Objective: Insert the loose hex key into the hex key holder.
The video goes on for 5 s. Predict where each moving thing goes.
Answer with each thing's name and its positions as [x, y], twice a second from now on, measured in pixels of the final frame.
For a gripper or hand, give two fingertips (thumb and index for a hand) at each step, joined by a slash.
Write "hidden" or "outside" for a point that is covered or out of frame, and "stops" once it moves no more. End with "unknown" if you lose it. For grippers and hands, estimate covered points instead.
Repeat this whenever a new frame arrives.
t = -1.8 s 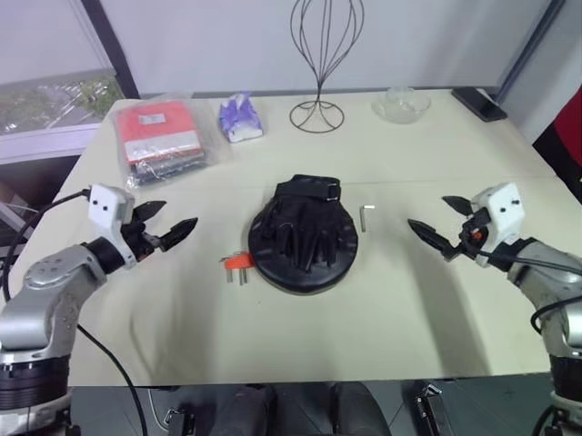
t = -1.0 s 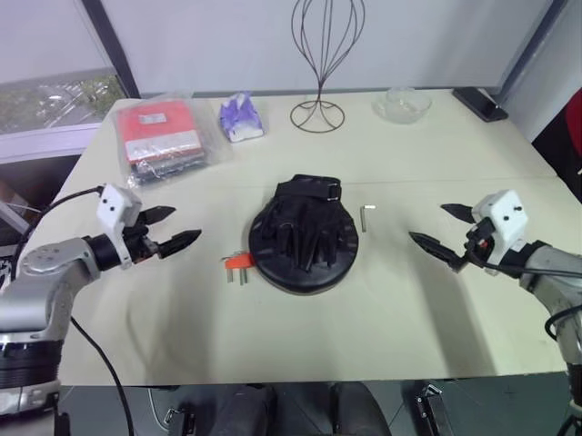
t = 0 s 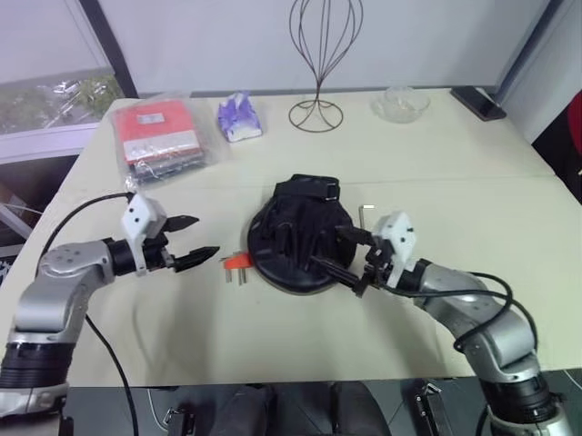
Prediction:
black boxing focus mitt: [303, 236] [301, 236] [309, 201] [348, 159] [384, 173] [384, 173] [381, 173] [393, 143] [440, 127] [491, 163] [492, 185]
orange hex key holder with keys: [236, 263] [235, 263] [235, 263] [233, 264] [230, 265] [230, 265] [229, 265] stops
silver L-shaped hex key: [362, 216] [361, 216] [360, 215] [358, 215] [355, 215] [355, 215] [354, 215] stops
left gripper: [200, 220]/[220, 248] [201, 218]/[223, 245] [204, 215]/[226, 242] [207, 214]/[230, 240] [208, 217]/[231, 243] [213, 213]/[234, 243] [221, 206]/[240, 241] [224, 207]/[243, 241] [226, 205]/[246, 239] [229, 199]/[249, 233] [210, 208]/[231, 240]
right gripper: [335, 228]/[310, 257] [327, 234]/[315, 249] [341, 192]/[336, 198] [384, 132]/[379, 139] [415, 145]/[397, 157] [414, 150]/[387, 163] [396, 153]/[382, 161] [400, 134]/[393, 139] [441, 119]/[433, 125] [485, 136]/[468, 145] [434, 155]/[404, 176]

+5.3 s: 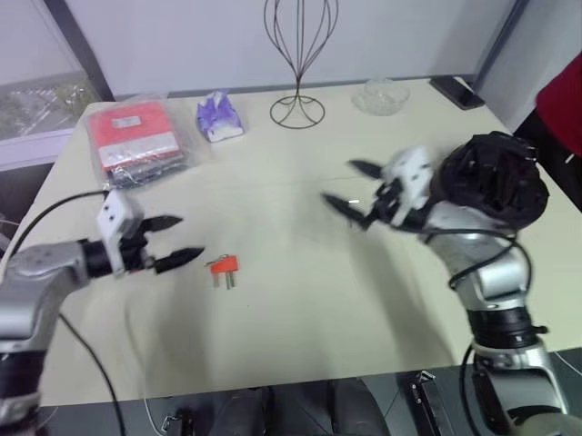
black boxing focus mitt: [491, 183] [488, 186] [481, 184] [475, 182] [481, 184] [475, 181] [475, 181] [473, 180] [471, 179] [472, 179] [478, 181]
orange hex key holder with keys: [225, 266] [224, 266] [220, 268] [217, 266] [236, 230] [250, 179] [252, 176] [252, 179] [252, 182] [253, 181] [253, 175]
silver L-shaped hex key: [351, 212] hidden [343, 211] [339, 211] [343, 212] [339, 212] [338, 212] [337, 212] [336, 212] [336, 212] hidden
left gripper: [183, 219]/[205, 249] [172, 244]/[191, 278] [169, 254]/[189, 290] [171, 249]/[193, 284] [180, 224]/[201, 255] [223, 181]/[241, 201] [250, 176]/[266, 189] [257, 178]/[272, 188] [263, 177]/[274, 186] [267, 177]/[275, 182] [268, 172]/[276, 176]
right gripper: [349, 163]/[322, 194] [278, 216]/[267, 252] [236, 246]/[235, 280] [224, 254]/[224, 272] [243, 218]/[245, 235] [259, 168]/[262, 186] [262, 164]/[265, 183] [262, 168]/[266, 187] [262, 170]/[267, 190] [272, 169]/[275, 197] [310, 170]/[300, 199]
human hand: outside outside [522, 115]/[517, 117] [507, 120]/[502, 123] outside outside outside outside outside outside outside

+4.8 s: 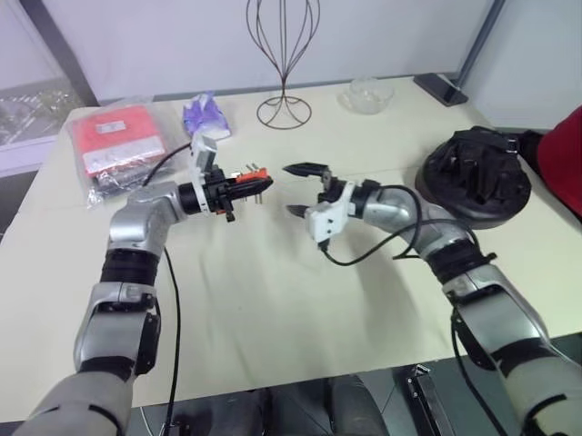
black boxing focus mitt: [474, 180] [485, 183] [489, 185] [485, 187] [487, 187] [486, 185] [483, 184] stops
orange hex key holder with keys: [252, 179] [256, 168] [246, 205] [252, 212] [261, 211] [276, 194] [286, 172] [286, 170] [288, 169] [290, 174] [292, 175]
silver L-shaped hex key: hidden [346, 213] hidden hidden [322, 139] [315, 122] [309, 123] [302, 129] [305, 136] stops
left gripper: [266, 176]/[274, 181] [271, 164]/[279, 169] [260, 203]/[268, 208] [267, 210]/[274, 214] [274, 210]/[282, 214] [288, 193]/[296, 197] [298, 171]/[307, 175] [299, 168]/[307, 171] [301, 168]/[310, 171] [303, 174]/[311, 177] [305, 175]/[313, 179]
right gripper: [282, 169]/[286, 207] [351, 171]/[322, 187] [351, 197]/[326, 218] [348, 202]/[338, 211] [331, 160]/[326, 164] [316, 110]/[312, 114] [310, 110]/[306, 113] [303, 118]/[300, 121] [303, 125]/[298, 128] stops

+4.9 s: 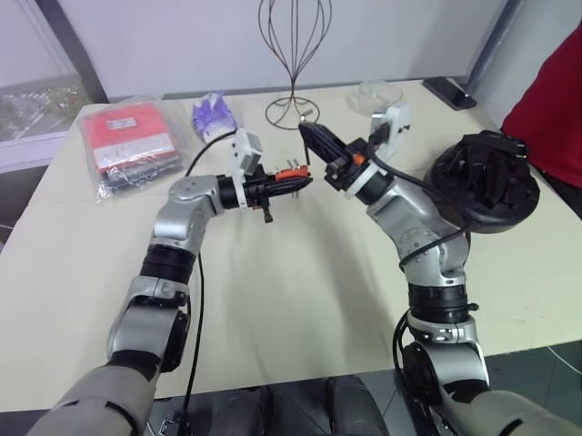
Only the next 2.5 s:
silver L-shaped hex key: [306, 134] [304, 134] [306, 137] [310, 144] [310, 160] [307, 170]
right gripper: [303, 123]/[298, 125] [300, 122]/[296, 125] [302, 124]/[297, 127] [310, 132]/[305, 136] [320, 144]/[306, 153] [332, 144]/[304, 163]

